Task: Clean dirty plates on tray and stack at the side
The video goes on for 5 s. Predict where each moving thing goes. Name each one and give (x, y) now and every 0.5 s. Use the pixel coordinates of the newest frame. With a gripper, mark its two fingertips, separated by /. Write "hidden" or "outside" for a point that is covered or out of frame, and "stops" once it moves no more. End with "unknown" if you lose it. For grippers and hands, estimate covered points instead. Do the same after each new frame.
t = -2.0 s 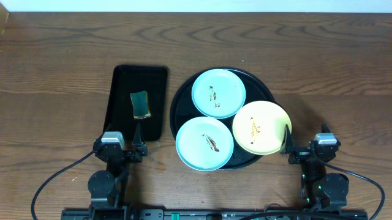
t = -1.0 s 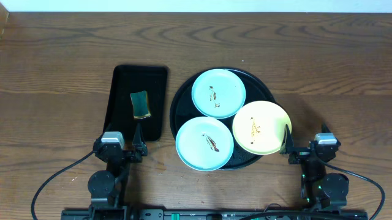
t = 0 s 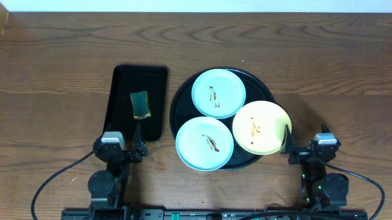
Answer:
robot's left gripper: (113, 126)/(138, 125) (113, 126)/(138, 125) (117, 130)/(141, 129) (114, 129)/(140, 126) (114, 124)/(139, 121) (118, 106)/(143, 103) (128, 101)/(147, 98) (130, 106)/(147, 104) (134, 108)/(150, 106) (140, 107)/(142, 107) (139, 108)/(140, 108)
robot's right gripper: (287, 125)/(321, 125) (287, 125)/(320, 125) (284, 126)/(315, 127) (285, 117)/(317, 119) (281, 111)/(313, 113) (280, 113)/(311, 115) (280, 114)/(311, 116) (280, 114)/(311, 116) (279, 114)/(311, 116) (280, 114)/(311, 116) (292, 114)/(319, 119)

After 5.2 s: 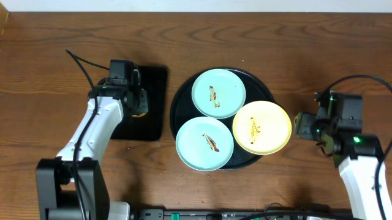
green and yellow sponge: (139, 105) (139, 106) (140, 106) (141, 106) (142, 106) (144, 102) (146, 98) (156, 95) (176, 94) (219, 105) (253, 119)
robot's left gripper: (137, 105)/(138, 105) (136, 107)/(137, 107) (137, 107)/(138, 107) (141, 107)/(142, 107) (141, 107)/(142, 107) (153, 96)/(154, 96) (142, 84)/(143, 84) (148, 102)/(149, 102) (162, 100)/(163, 100) (222, 102)/(223, 102) (262, 126)/(263, 126)
robot's right gripper: (296, 120)/(315, 124) (287, 128)/(300, 131) (288, 130)/(292, 131) (289, 130)/(289, 130) stops

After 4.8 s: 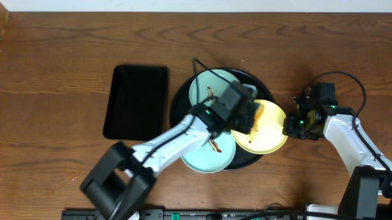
green and yellow sponge: (254, 117) (251, 123) (243, 120) (262, 137) (255, 117) (252, 130) (251, 139) (241, 126) (238, 125) (195, 108) (174, 100)
robot's left gripper: (251, 118)/(252, 118) (259, 134)/(260, 135) (242, 123)/(243, 123) (259, 138)/(260, 138) (253, 118)/(254, 119) (244, 132)/(244, 132) (248, 146)/(248, 146) (239, 123)/(240, 123) (233, 120)/(234, 120) (191, 104)/(193, 104) (168, 99)/(169, 99)

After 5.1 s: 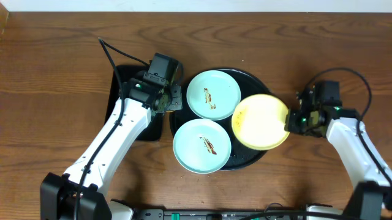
yellow plate: (261, 122) (267, 100) (257, 97) (262, 92) (267, 91) (273, 88) (321, 93) (334, 102) (327, 108) (324, 107) (323, 107)
robot's right gripper: (288, 124)/(288, 124) (296, 99)/(296, 99) (281, 89)/(281, 89) (280, 83)/(280, 83) (288, 82)/(288, 82) (292, 84)/(292, 84) (356, 103)/(356, 103) (363, 117)/(363, 117) (343, 108)/(350, 114) (264, 126)/(271, 128) (234, 146)/(242, 145)

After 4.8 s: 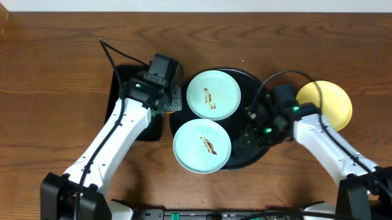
green and yellow sponge: (173, 100) (173, 100) (173, 100) (173, 100) (189, 107) (221, 127) (238, 142) (242, 142) (243, 142) (244, 143) (246, 144)
light blue plate: (202, 146) (202, 146) (202, 146) (205, 154) (221, 146) (229, 141) stops
light blue plate: (213, 95) (213, 95) (213, 95) (214, 95) (223, 93) (229, 93) stops
robot's left gripper: (167, 100)/(169, 100) (167, 101)/(168, 100) (167, 101)/(168, 101) (167, 101)/(168, 101) (181, 106)/(182, 106) (224, 128)/(225, 128) (241, 146)/(242, 146) (243, 144)/(244, 144) (239, 140)/(241, 140) (226, 131)/(227, 131) (247, 146)/(248, 146)
robot's right gripper: (242, 142)/(249, 142) (229, 147)/(237, 146) (228, 150)/(235, 149) (232, 151)/(232, 151) (248, 138)/(248, 138) (256, 138)/(256, 138) (257, 138)/(257, 138) (259, 138)/(259, 138) stops

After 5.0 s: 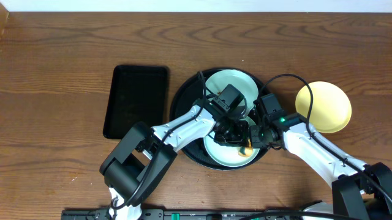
green and yellow sponge: (246, 144) (236, 138) (227, 131) (220, 130) (225, 140) (232, 131) (217, 123) (183, 114) (179, 114) stops
light blue plate: (232, 140) (232, 140) (232, 139) (232, 139) (233, 140) (233, 140) (232, 139) (230, 141) (239, 130) (248, 116) (258, 103)
light blue plate: (232, 94) (218, 94) (205, 95) (195, 96) (194, 97) (194, 97) (194, 97) (195, 97) stops
robot's left gripper: (247, 146)/(248, 146) (246, 149)/(247, 149) (232, 139)/(233, 139) (212, 131)/(213, 131) (230, 144)/(231, 145) (224, 129)/(225, 129) (213, 125)/(214, 125) (182, 115)/(183, 115) (177, 114)/(178, 114) stops
robot's right gripper: (259, 139)/(259, 139) (259, 139)/(259, 139) (260, 139)/(260, 139) (260, 140)/(260, 140) (260, 140)/(260, 140) (261, 140)/(261, 140) (259, 140)/(263, 140) (257, 140)/(257, 140) (265, 122)/(265, 122) (276, 99)/(276, 99) (271, 86)/(271, 86)

